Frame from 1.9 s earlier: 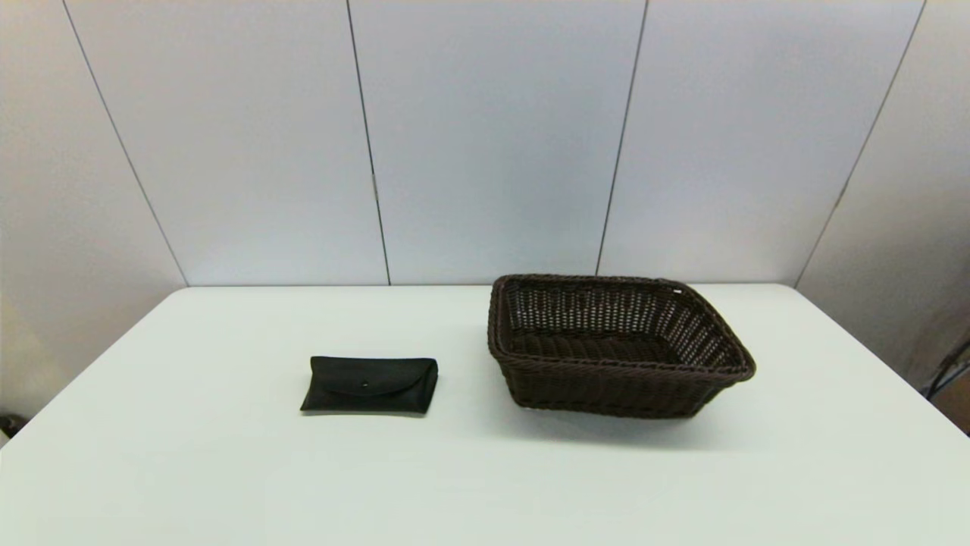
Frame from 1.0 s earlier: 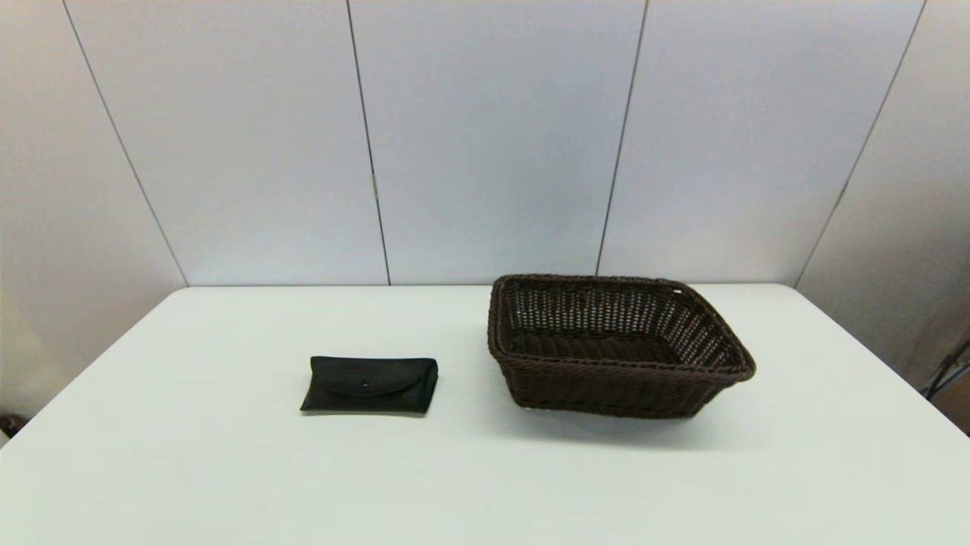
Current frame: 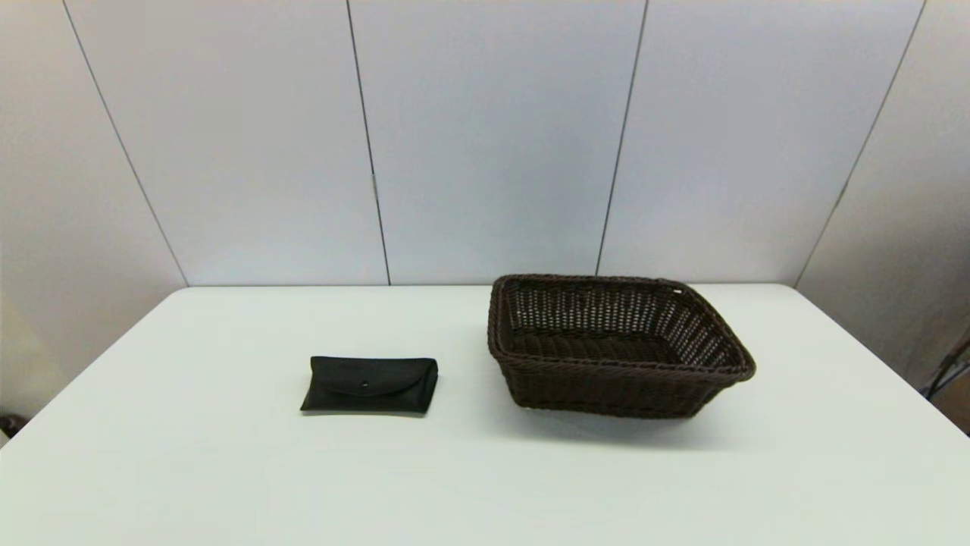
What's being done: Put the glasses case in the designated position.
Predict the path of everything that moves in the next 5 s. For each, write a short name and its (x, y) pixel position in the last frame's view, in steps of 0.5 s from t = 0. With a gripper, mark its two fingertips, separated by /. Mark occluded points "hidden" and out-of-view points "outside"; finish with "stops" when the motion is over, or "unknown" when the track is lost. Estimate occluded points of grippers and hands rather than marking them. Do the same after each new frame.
robot's right gripper: outside outside (906, 235)/outside (761, 150)/(837, 130) (636, 119)/(705, 98) (511, 130)/(575, 103) (391, 217)/(452, 171) (348, 302)/(394, 242) (351, 359)/(382, 294) (376, 401)/(384, 327) (385, 421)/(391, 346)

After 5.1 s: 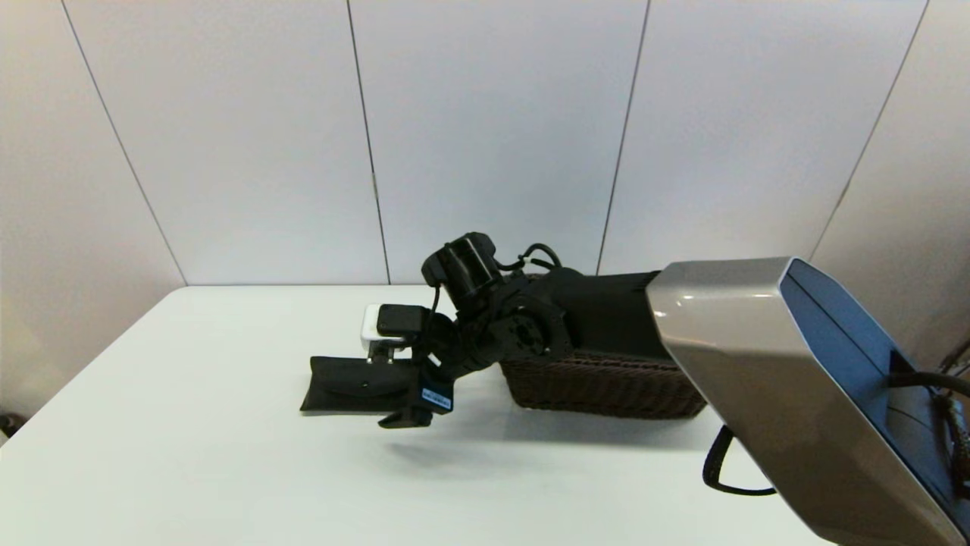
black glasses case: (370, 385) (370, 385) (370, 385) (370, 385) (370, 385) (370, 385) (370, 385) (369, 385) (371, 379) (371, 375) (367, 347)
robot's right gripper: (384, 421)/(393, 348) (380, 424)/(398, 355) (386, 417)/(405, 352) (375, 409)/(398, 346) (370, 416)/(390, 349) (371, 417)/(392, 351) (374, 419)/(395, 354) (377, 415)/(395, 359) (381, 399)/(391, 370) (379, 395)/(388, 368) (370, 369)/(374, 356)

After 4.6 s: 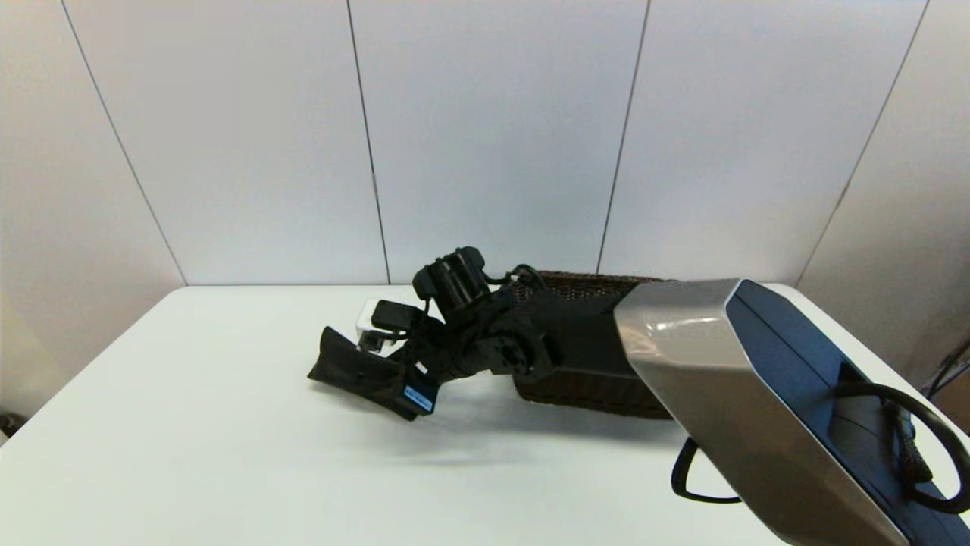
black glasses case: (371, 375) (366, 340) (361, 305) (466, 250) (572, 196) (649, 185) (666, 262) (684, 339) (691, 390) (688, 420) (687, 459)
robot's right gripper: (378, 390)/(385, 369) (367, 363)/(372, 349) (371, 317)/(377, 304) (431, 236)/(438, 225) (573, 175)/(581, 167) (666, 168)/(672, 160) (693, 229)/(694, 215) (723, 351)/(716, 330) (750, 427)/(740, 404) (732, 441)/(723, 421) (731, 486)/(721, 466)

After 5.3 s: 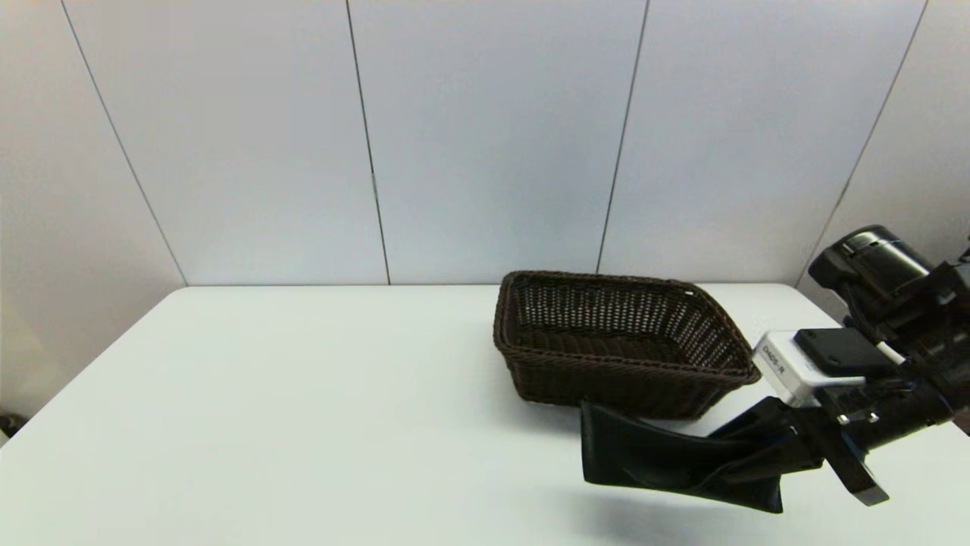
black glasses case: (682, 458) (654, 428) (653, 441) (652, 446) (649, 442) (649, 434) (659, 383) (651, 290) (639, 207) (624, 195) (608, 220)
robot's right gripper: (719, 472)/(709, 454) (684, 439)/(677, 423) (686, 455)/(679, 439) (686, 461)/(679, 445) (684, 457)/(677, 441) (684, 449)/(676, 434) (696, 401)/(690, 384) (696, 297)/(692, 281) (668, 222)/(667, 210) (648, 204)/(649, 194) (626, 237)/(626, 227)

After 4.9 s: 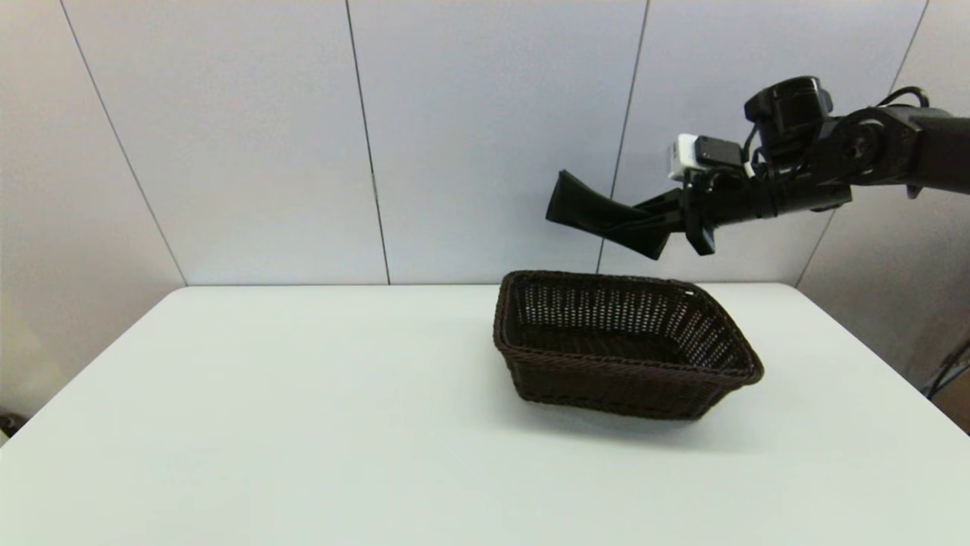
black glasses case: (611, 215) (599, 232) (602, 229) (608, 224) (610, 227) (611, 228) (612, 225) (610, 257) (607, 283) stops
robot's right gripper: (630, 227)/(630, 218) (617, 247)/(617, 238) (616, 230)/(616, 221) (628, 243)/(627, 234) (631, 244)/(630, 235) (634, 243)/(634, 233) (635, 239)/(634, 229) (635, 250)/(633, 219) (633, 261)/(630, 211) (633, 248)/(635, 194) (677, 197)/(700, 151)

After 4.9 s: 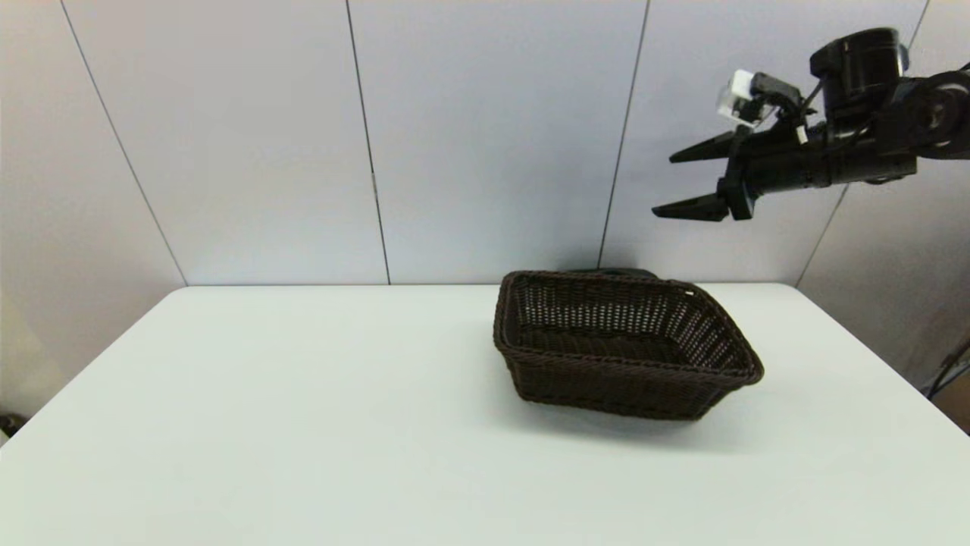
robot's right gripper: (657, 213)/(672, 164) (753, 174)/(805, 143) (866, 216)/(963, 190) (924, 331)/outside (951, 516)/outside outside outside outside outside outside outside

